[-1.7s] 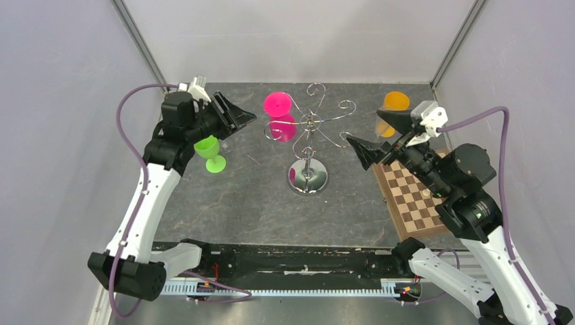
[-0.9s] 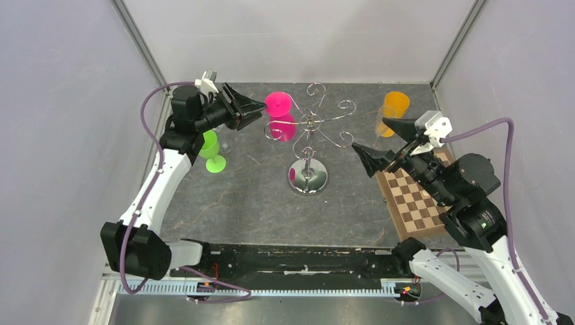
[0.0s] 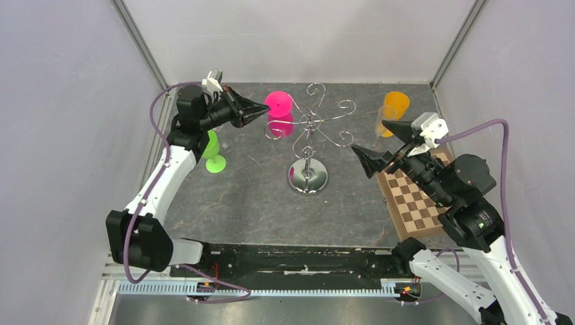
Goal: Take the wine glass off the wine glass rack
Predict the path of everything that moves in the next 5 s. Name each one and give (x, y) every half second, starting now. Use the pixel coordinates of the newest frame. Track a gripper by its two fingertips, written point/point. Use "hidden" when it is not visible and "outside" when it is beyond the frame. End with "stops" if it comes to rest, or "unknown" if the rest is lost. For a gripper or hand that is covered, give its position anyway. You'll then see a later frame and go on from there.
pink wine glass: (279, 114) (278, 107) (279, 101) (287, 105) (290, 114) (269, 115) (254, 120) (246, 129) (249, 132) (265, 132) (276, 131)
robot's left gripper: (268, 108)/(268, 108) (268, 101)/(268, 101) (267, 94)/(267, 94) (278, 95)/(278, 95) (281, 104)/(281, 104) (262, 111)/(262, 111) (244, 118)/(244, 118) (235, 132)/(235, 132) (245, 140)/(245, 140) (267, 146)/(267, 146) (284, 152)/(284, 152)
robot's right gripper: (353, 143)/(381, 120) (352, 143)/(380, 121) (353, 143)/(381, 121) (353, 143)/(381, 121) (353, 144)/(381, 121) (350, 144)/(377, 123) (348, 140)/(376, 121) (350, 139)/(377, 119) (333, 151)/(353, 130) (329, 148)/(345, 127) (319, 139)/(336, 121)

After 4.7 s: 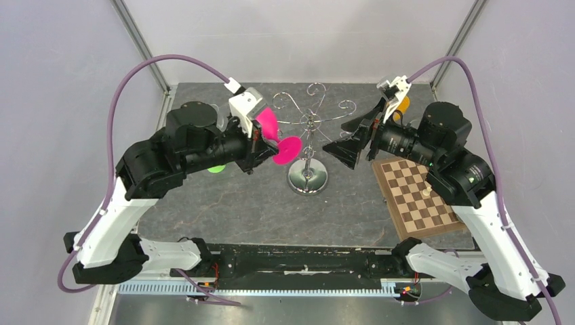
pink wine glass: (274, 134) (278, 129) (282, 124) (286, 119) (289, 119) (288, 121) (285, 124) (295, 120) (313, 111) (336, 106) (353, 111)
robot's left gripper: (278, 150)/(278, 150) (292, 159)/(292, 159) (295, 159)/(295, 159) (299, 159)/(299, 159) (302, 161)/(302, 161) (304, 164)/(304, 164) (303, 164)/(306, 168) (295, 160)/(307, 180) (296, 165)/(309, 186) (300, 151)/(313, 166) (286, 118)/(297, 122)
robot's right gripper: (324, 144)/(341, 125) (314, 136)/(329, 118) (310, 136)/(321, 122) (302, 140)/(310, 128) (296, 144)/(302, 136) (292, 145)/(293, 143) (292, 147)/(292, 147) (300, 146)/(300, 145) (320, 131)/(321, 131) (351, 120)/(351, 119) (370, 125)/(371, 124)

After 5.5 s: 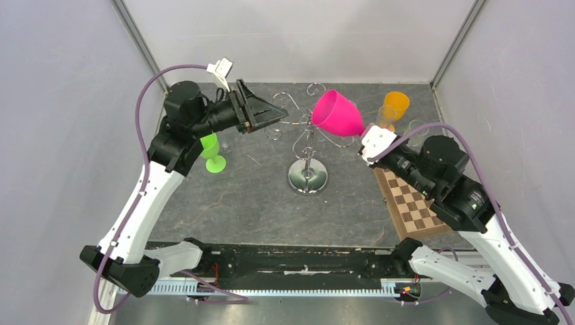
pink wine glass: (346, 118) (329, 120) (314, 124) (310, 123) (308, 126) (305, 132) (289, 172) (273, 193) (254, 188) (237, 177) (225, 171)
robot's left gripper: (279, 117)/(286, 112) (281, 122)/(286, 115) (281, 122)/(286, 117) (281, 123)/(282, 122) (278, 126)/(278, 126) (272, 131)/(272, 131) (256, 164)/(256, 164) (247, 188)/(247, 188) (229, 183)/(229, 183) (219, 171)/(219, 171) (208, 165)/(208, 165)
robot's right gripper: (361, 130)/(362, 129) (344, 130)/(345, 129) (330, 132)/(330, 131) (327, 130)/(327, 129) (322, 132)/(328, 121) (332, 136)/(349, 112) (353, 136)/(377, 107) (351, 135)/(375, 108) (337, 150)/(360, 125) (332, 161)/(354, 136) (331, 168)/(352, 143)

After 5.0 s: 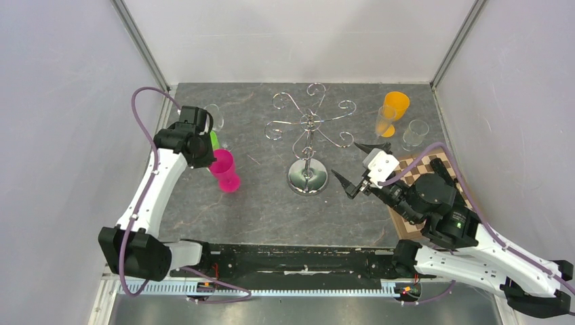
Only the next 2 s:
robot's left gripper: (208, 165)/(208, 165) (206, 165)/(206, 165) (196, 167)/(214, 162) (203, 151)/(223, 146) (237, 149)/(253, 152)
robot's right gripper: (330, 169)/(351, 143) (330, 172)/(351, 146) (330, 174)/(354, 146) (335, 174)/(359, 148) (349, 174)/(378, 158)

